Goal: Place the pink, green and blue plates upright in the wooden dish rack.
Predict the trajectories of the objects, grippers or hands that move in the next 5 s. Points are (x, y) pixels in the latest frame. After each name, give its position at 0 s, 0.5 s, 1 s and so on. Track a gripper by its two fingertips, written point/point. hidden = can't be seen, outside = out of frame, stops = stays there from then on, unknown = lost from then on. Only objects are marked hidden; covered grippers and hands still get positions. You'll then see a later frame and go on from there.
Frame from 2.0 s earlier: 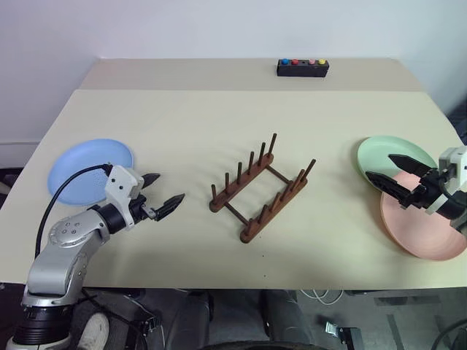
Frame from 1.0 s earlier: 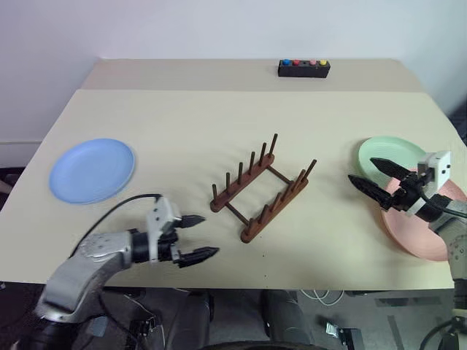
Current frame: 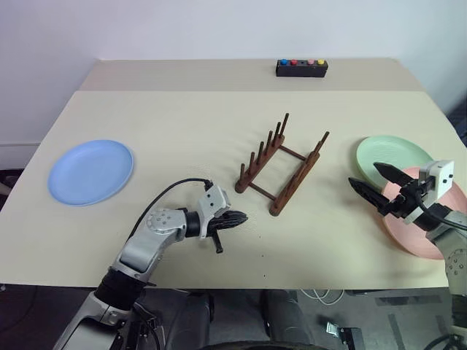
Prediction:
wooden dish rack: (282, 168) (282, 168) (279, 154) (282, 154) (285, 152) (287, 160) (290, 168) (294, 164) (294, 164) (294, 164) (293, 159)
left gripper: (247, 215)/(247, 218) (236, 196)/(247, 215) (233, 168)/(249, 184) (234, 184)/(245, 203) (258, 180)/(271, 199) (254, 185)/(263, 201) (251, 190)/(255, 202) (255, 182)/(258, 198) (229, 188)/(236, 206) (260, 209)/(262, 211) (257, 193)/(259, 196)
right gripper: (348, 178)/(373, 163) (345, 177)/(370, 163) (346, 179)/(371, 165) (345, 181)/(370, 166) (337, 193)/(361, 175) (333, 198)/(356, 179) (330, 202)/(351, 182) (331, 203)/(352, 184) (336, 201)/(348, 191) (333, 198)/(336, 195) (329, 190)/(331, 188)

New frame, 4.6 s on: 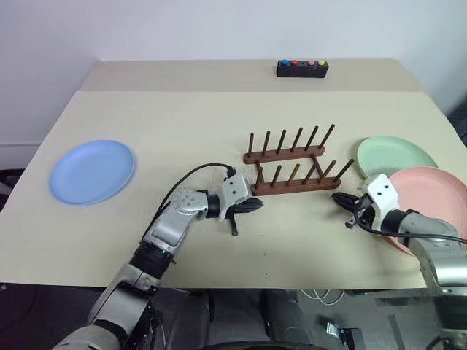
wooden dish rack: (294, 164) (293, 157) (292, 151) stops
pink plate: (426, 212) (424, 209) (422, 205) (424, 210) (425, 211) (422, 208) (417, 177) (418, 90) (340, 66) (333, 86) (337, 91)
left gripper: (262, 201)/(263, 204) (256, 191)/(258, 194) (250, 180)/(252, 183) (252, 186)/(254, 189) (266, 204)/(267, 207) (275, 209)/(277, 212) (275, 210)/(277, 212) (273, 205)/(274, 208) (260, 194)/(262, 197) (256, 193)/(257, 195) (255, 192)/(256, 195)
right gripper: (332, 195)/(334, 193) (328, 188)/(331, 186) (325, 181)/(327, 179) (346, 188)/(356, 178) (369, 215)/(394, 194) (371, 224)/(386, 213) (382, 207)/(386, 203) (386, 135)/(392, 131) (336, 99)/(345, 94) (339, 99)/(347, 95) (345, 100)/(352, 97)

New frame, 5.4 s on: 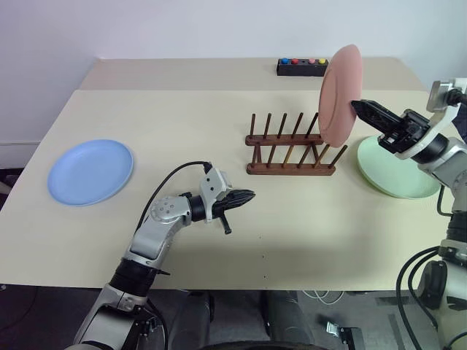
pink plate: (340, 96) (340, 119) (340, 123) stops
green plate: (399, 166) (399, 166) (399, 166) (399, 166) (410, 164) (460, 61) (355, 40) (315, 82) (310, 96) (310, 103) (304, 122)
right gripper: (351, 102)/(358, 100) (361, 95)/(372, 91) (390, 127)/(412, 118) (380, 189)/(401, 174) (382, 184)/(390, 179) (424, 93)/(431, 90) (353, 56)/(370, 54) (321, 84)/(331, 83) (316, 94)/(323, 94) (313, 93)/(321, 93) (309, 91)/(322, 91)

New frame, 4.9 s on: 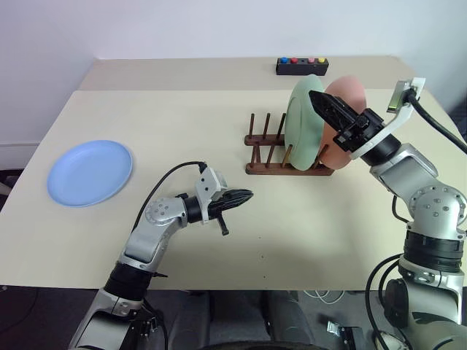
blue plate: (91, 172) (91, 172) (91, 172) (90, 172) (89, 170) (107, 158) (156, 110) (207, 82) (227, 83) (226, 85) (238, 63)
left gripper: (252, 191)/(253, 194) (252, 191)/(253, 194) (222, 177)/(231, 182) (100, 129)/(133, 138) (77, 159)/(88, 165) (75, 165)/(77, 170) (110, 106)/(115, 107) (157, 66)/(161, 64) (168, 62)/(177, 58) (127, 52)/(159, 33) (101, 82)/(144, 73)
right gripper: (309, 91)/(320, 93) (312, 92)/(331, 86) (301, 94)/(321, 74) (239, 153)/(252, 115) (238, 159)/(251, 122) (238, 161)/(252, 126) (229, 152)/(242, 116) (222, 154)/(229, 119) (221, 152)/(226, 126) (224, 145)/(224, 133) (227, 119)/(230, 114)

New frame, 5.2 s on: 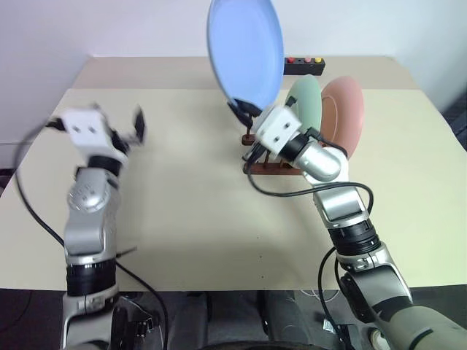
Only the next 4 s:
blue plate: (245, 49) (251, 70) (256, 87) (259, 94) (263, 103) (262, 120) (262, 120) (265, 121) (268, 121)
left gripper: (95, 104)/(139, 106) (198, 174)/(223, 194) (207, 176)/(229, 198) (207, 174)/(230, 197) (207, 173)/(230, 196) (207, 173)/(231, 195) (209, 172)/(232, 194) (212, 171)/(236, 193) (202, 173)/(225, 193)
right gripper: (228, 103)/(235, 99) (243, 96)/(253, 93) (251, 103)/(260, 101) (255, 103)/(263, 102) (258, 101)/(269, 100) (253, 99)/(274, 97) (259, 93)/(281, 81) (328, 119)/(356, 95) (350, 172)/(376, 153)

